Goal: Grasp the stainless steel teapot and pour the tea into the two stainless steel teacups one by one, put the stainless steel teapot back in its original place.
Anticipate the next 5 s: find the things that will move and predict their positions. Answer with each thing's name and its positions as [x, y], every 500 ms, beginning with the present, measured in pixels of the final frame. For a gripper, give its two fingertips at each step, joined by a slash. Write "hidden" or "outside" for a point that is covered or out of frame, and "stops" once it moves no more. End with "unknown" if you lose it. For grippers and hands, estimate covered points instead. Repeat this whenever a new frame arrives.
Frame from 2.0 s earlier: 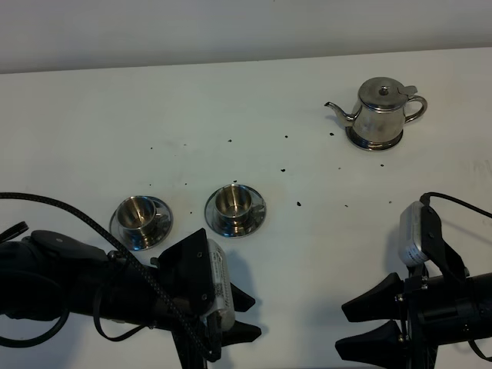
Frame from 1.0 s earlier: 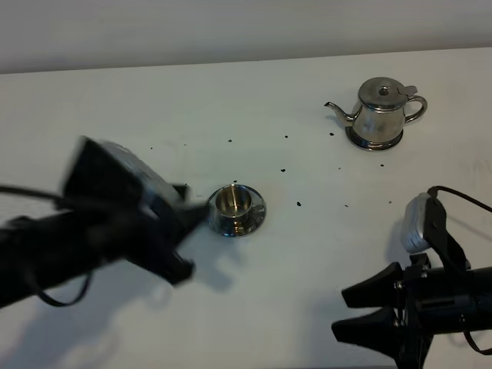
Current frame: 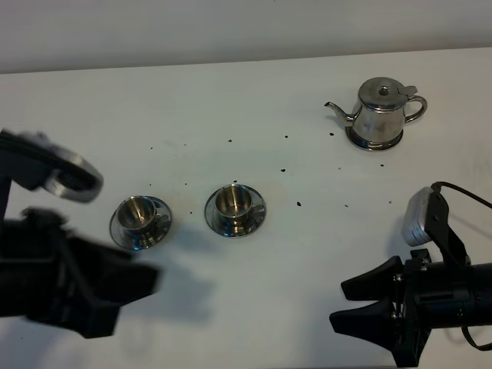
right gripper: [343, 290]/[331, 322] [335, 263]/[323, 293] [330, 249]/[319, 279] [328, 235]/[315, 264] [320, 190]/[306, 217] [313, 148]/[299, 176] [328, 108]/[314, 139] [360, 68]/[345, 106] [389, 70]/[378, 97] [412, 81]/[406, 96] [418, 92]/[413, 110]

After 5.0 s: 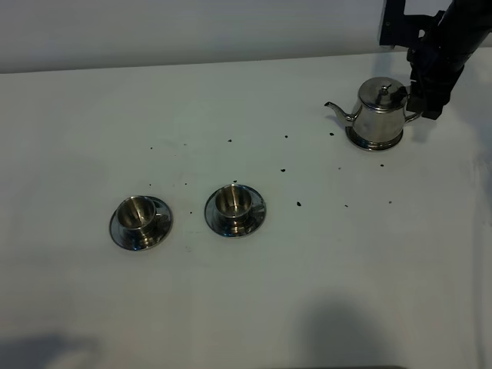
right gripper: [418, 92]/[413, 110] [417, 102]/[411, 120] [417, 111]/[411, 133] [420, 111]/[414, 132] [423, 110]/[417, 131] [419, 109]/[413, 130] [413, 108]/[407, 130] [407, 108]/[401, 130] [405, 112]/[399, 135] [405, 119]/[401, 131] [405, 117]/[403, 125]

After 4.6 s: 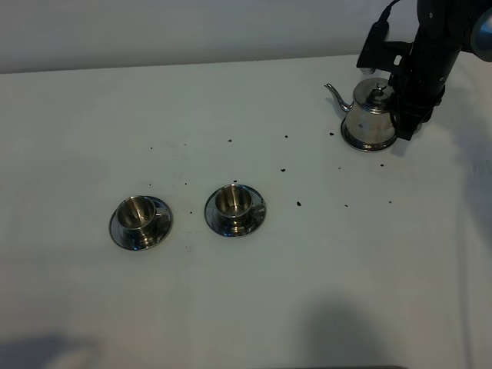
stainless steel teapot: [374, 112] [375, 108] [376, 103] [334, 78] [257, 85] [210, 151] [188, 181] [179, 173] [179, 166] [179, 162] [180, 159]
right gripper: [404, 121]/[402, 129] [406, 116]/[403, 124] [407, 111]/[404, 119] [367, 88]/[365, 97] [294, 94]/[292, 103] [249, 154]/[248, 164] [226, 181]/[225, 189] [214, 168]/[214, 176] [211, 157]/[211, 165] [210, 151]/[210, 158] [210, 145]/[210, 153]

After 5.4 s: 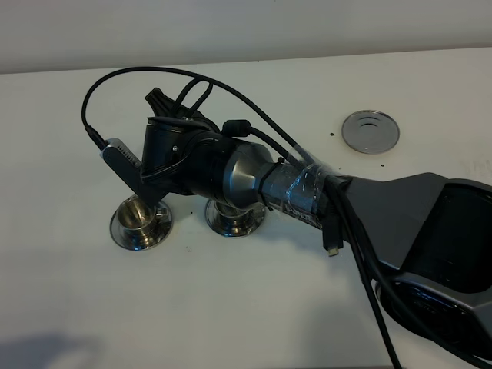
stainless steel teapot: [183, 158] [183, 155] [183, 151] [184, 147] [184, 144] [183, 144] [179, 146] [177, 147] [176, 148] stops
right gripper: [211, 141]/[211, 149] [209, 137]/[209, 144] [207, 130]/[207, 137] [206, 125]/[206, 132] [205, 121]/[205, 128] [204, 120]/[204, 128] [199, 120]/[199, 128] [196, 121]/[196, 128] [199, 127]/[199, 134] [205, 137]/[204, 145] [210, 147]/[210, 156]

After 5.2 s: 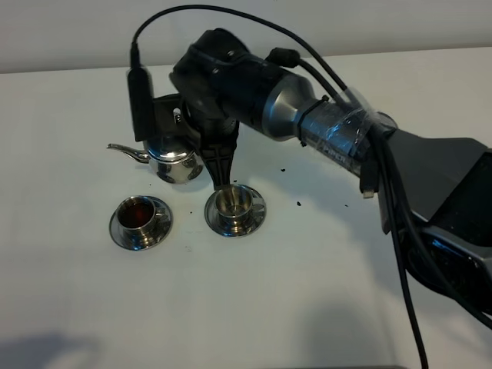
stainless steel teapot: [175, 151] [175, 149] [184, 144] [219, 150] [265, 164] [287, 157] [296, 160] [295, 156] [292, 155] [285, 149] [282, 145]
right gripper: [213, 152]/[212, 161] [214, 151]/[213, 159] [224, 147]/[223, 155] [260, 150]/[259, 158] [303, 157]/[304, 166] [322, 146]/[323, 154] [327, 143]/[328, 152] [323, 136]/[324, 144] [317, 133]/[319, 141] [310, 126]/[312, 133] [305, 120]/[307, 127]

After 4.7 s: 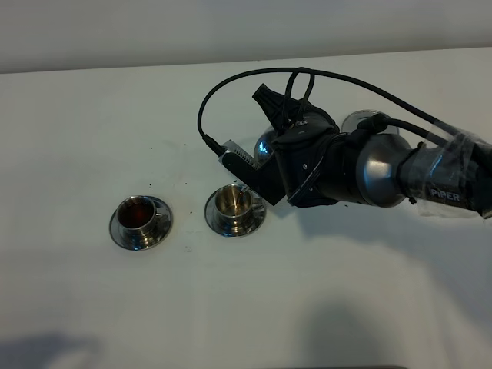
stainless steel teapot: [283, 148] [282, 143] [281, 139] [278, 137] [276, 136] [273, 136] [272, 137] [273, 142] [273, 142] [275, 148] [280, 159]
right gripper: [307, 124]/[309, 131] [304, 118]/[306, 125] [301, 113]/[304, 120] [297, 111]/[300, 118] [294, 109]/[297, 115] [290, 109]/[294, 115] [288, 109]/[291, 115] [292, 115]/[295, 122] [302, 123]/[304, 130] [311, 142]/[311, 151] [318, 162]/[317, 171]

